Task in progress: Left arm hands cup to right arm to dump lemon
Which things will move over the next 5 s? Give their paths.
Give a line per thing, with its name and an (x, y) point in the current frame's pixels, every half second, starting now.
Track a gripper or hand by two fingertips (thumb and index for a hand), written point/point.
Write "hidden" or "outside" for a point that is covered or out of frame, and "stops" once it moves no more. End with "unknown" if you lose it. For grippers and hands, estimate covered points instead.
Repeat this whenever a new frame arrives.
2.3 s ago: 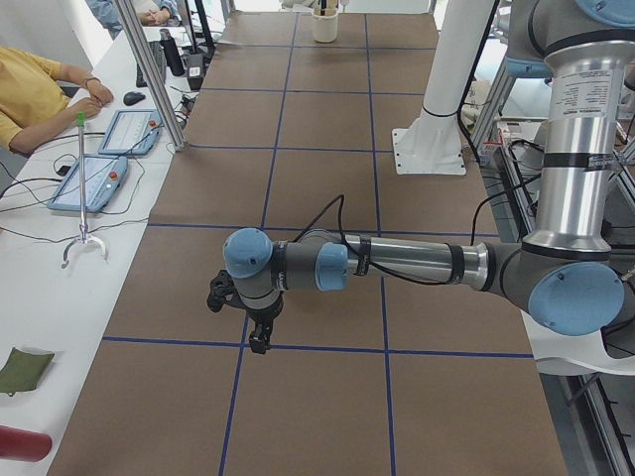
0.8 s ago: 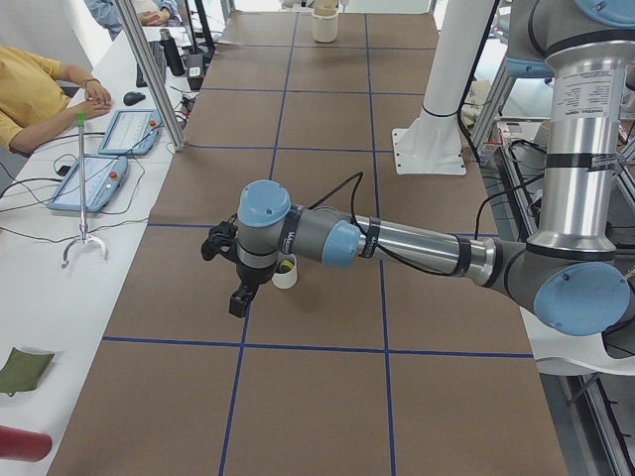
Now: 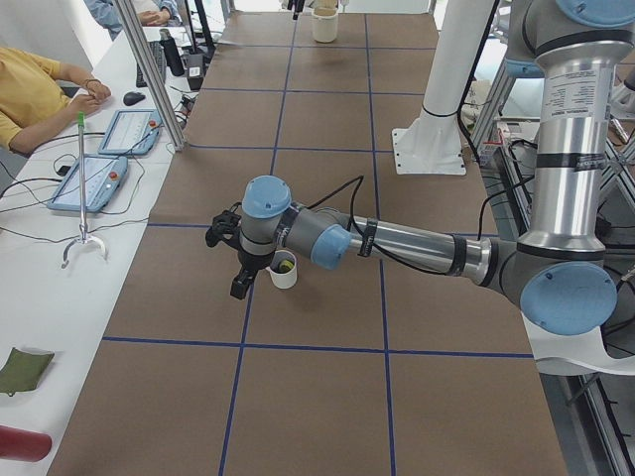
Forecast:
white cup with handle: (283, 272) (283, 272) (283, 272) (283, 271) (282, 266) (270, 237) (247, 183) (244, 151) (247, 125) (249, 99) (256, 94)
human hand on the left: (91, 95)/(99, 101) (91, 98)/(99, 105) (91, 100)/(99, 108) (91, 102)/(98, 111) (91, 99)/(99, 108) (89, 93)/(98, 100) (85, 83)/(95, 87) (87, 84)/(96, 88) (91, 88)/(99, 93) (95, 92)/(101, 97) (97, 97)/(105, 102)
robot's left gripper: (241, 295)/(259, 267) (266, 287)/(275, 260) (274, 291)/(280, 265) (276, 282)/(278, 276) (279, 268)/(279, 267) (273, 241)/(273, 240) (251, 191)/(251, 190) (243, 144)/(242, 143) (251, 123)/(251, 122) (259, 110)/(259, 110) (267, 104)/(267, 103)
robot's right gripper: (294, 21)/(289, 12) (292, 38)/(288, 29) (292, 41)/(287, 32) (292, 41)/(287, 32) (291, 40)/(286, 31) (286, 45)/(278, 37) (276, 66)/(265, 55) (273, 84)/(259, 71) (276, 94)/(263, 78) (281, 99)/(267, 82) (283, 101)/(269, 84)

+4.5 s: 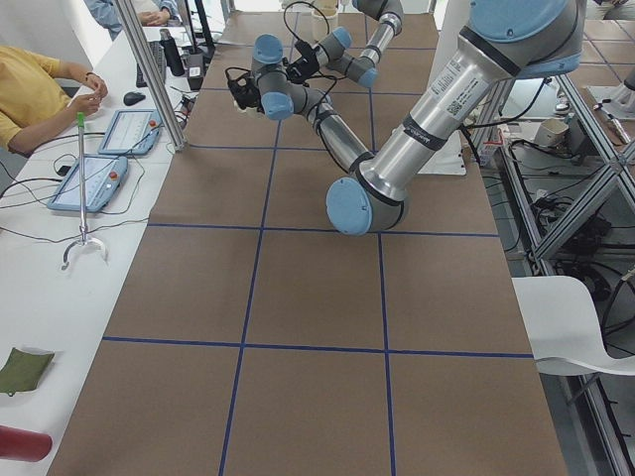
white cup with handle: (249, 99) (256, 94) (260, 91) (264, 88) (267, 86) (269, 84) (271, 83) (271, 87) (272, 92) (273, 98) (270, 90)
human hand on the right: (95, 89)/(101, 97) (98, 95)/(105, 102) (98, 95)/(105, 102) (97, 94)/(105, 101) (97, 94)/(105, 101) (97, 94)/(105, 102) (97, 94)/(104, 102) (96, 96)/(102, 104) stops
robot's left gripper: (259, 110)/(259, 110) (267, 104)/(267, 103) (273, 103)/(272, 102) (276, 99)/(275, 98) (277, 96)/(277, 95) (278, 95)/(278, 94) (281, 93)/(280, 92) (282, 92)/(281, 91) (285, 99)/(279, 85) (280, 109)/(272, 85) (279, 111)/(272, 88)

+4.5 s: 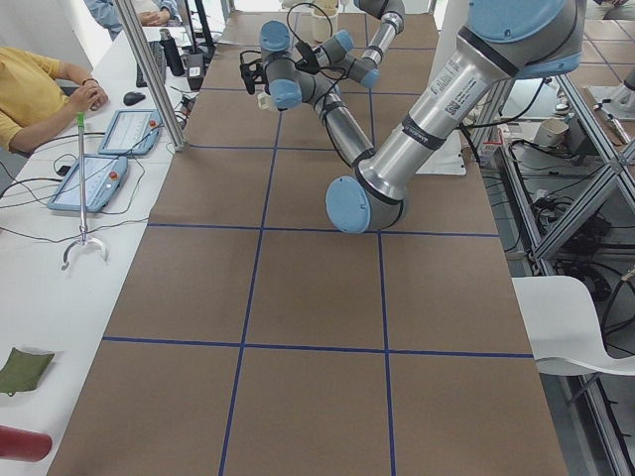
white cup with handle: (273, 98) (270, 90) (266, 83) (263, 75) (274, 58) (287, 44) (300, 31) (313, 19) (320, 12) (325, 7) (329, 3)
human hand on the left: (92, 84)/(100, 91) (94, 87)/(102, 94) (96, 91)/(104, 96) (98, 94)/(106, 99) stops
robot's left gripper: (280, 109)/(272, 85) (279, 111)/(272, 88) (271, 137)/(267, 114) (255, 194)/(259, 170) (240, 250)/(253, 226) (229, 287)/(248, 261) (234, 313)/(253, 283) (236, 311)/(254, 281) (233, 306)/(251, 276) (231, 301)/(249, 272) (227, 296)/(245, 267)
robot's right gripper: (279, 98)/(268, 83) (278, 97)/(268, 82) (274, 90)/(265, 78) (266, 73)/(260, 64) (271, 51)/(268, 44) (289, 35)/(286, 29) (308, 20)/(306, 17) (316, 11)/(316, 13) outside/(321, 4) outside outside

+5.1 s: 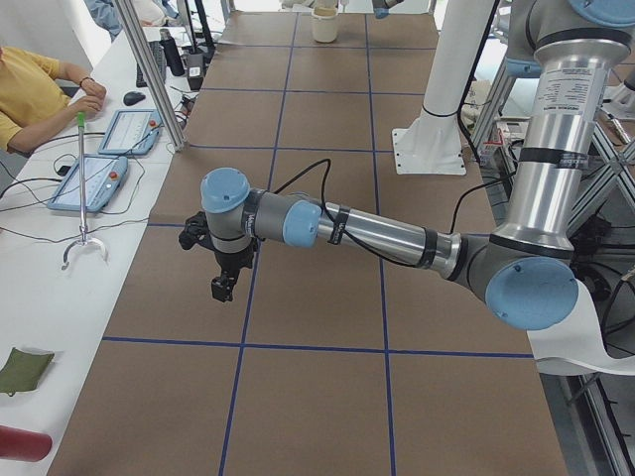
white cup with handle: (329, 2) hidden hidden hidden hidden hidden hidden hidden (334, 6) (324, 10) (304, 12)
robot's right gripper: outside outside outside outside outside outside outside outside outside/(333, 2) (326, 1)/(320, 2) (305, 1)/outside

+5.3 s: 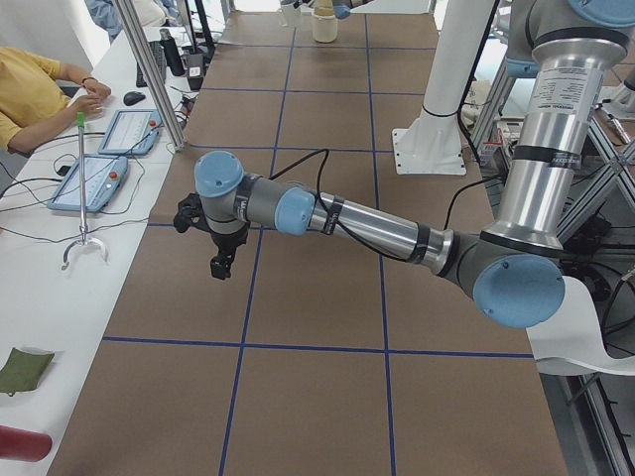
white cup with handle: (290, 14) (272, 37) (260, 53) hidden hidden (251, 95) (260, 105) (267, 111) stops
robot's left gripper: (224, 270)/(239, 239) (216, 221)/(228, 191) (227, 175)/(232, 147) (238, 133)/(240, 107) (244, 113)/(244, 89) (251, 112)/(250, 89) (256, 112)/(255, 89) (261, 109)/(260, 95) (264, 110)/(264, 101) stops
robot's right gripper: (290, 10)/(281, 5) (272, 37)/(261, 31) (260, 61)/(248, 53) (251, 79)/(242, 68) (249, 86)/(240, 73) (257, 94)/(248, 81) (268, 105)/(259, 92) stops

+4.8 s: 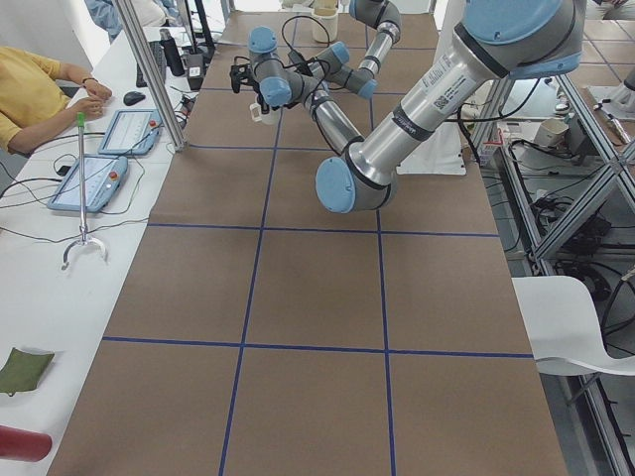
white cup with handle: (268, 111) (268, 111) (268, 111) (268, 111) (269, 110) (267, 111) (264, 112) (261, 120) (258, 134) (260, 160) (266, 195)
robot's left gripper: (264, 114)/(264, 105) (266, 113)/(266, 105) (268, 113)/(268, 107) (268, 111)/(268, 110) (267, 112)/(267, 111) (266, 113)/(266, 112) (264, 115)/(264, 114) (261, 120)/(261, 119) (258, 131)/(258, 130) (259, 164)/(259, 163) (270, 217)/(270, 216)
robot's right gripper: (271, 109)/(262, 94) (271, 109)/(262, 94) (271, 109)/(262, 94) (271, 109)/(262, 94) (280, 110)/(269, 93) (298, 108)/(286, 92) (310, 97)/(299, 81) (295, 88)/(285, 71) (270, 77)/(262, 61) (260, 51)/(255, 38) (259, 23)/(254, 12)

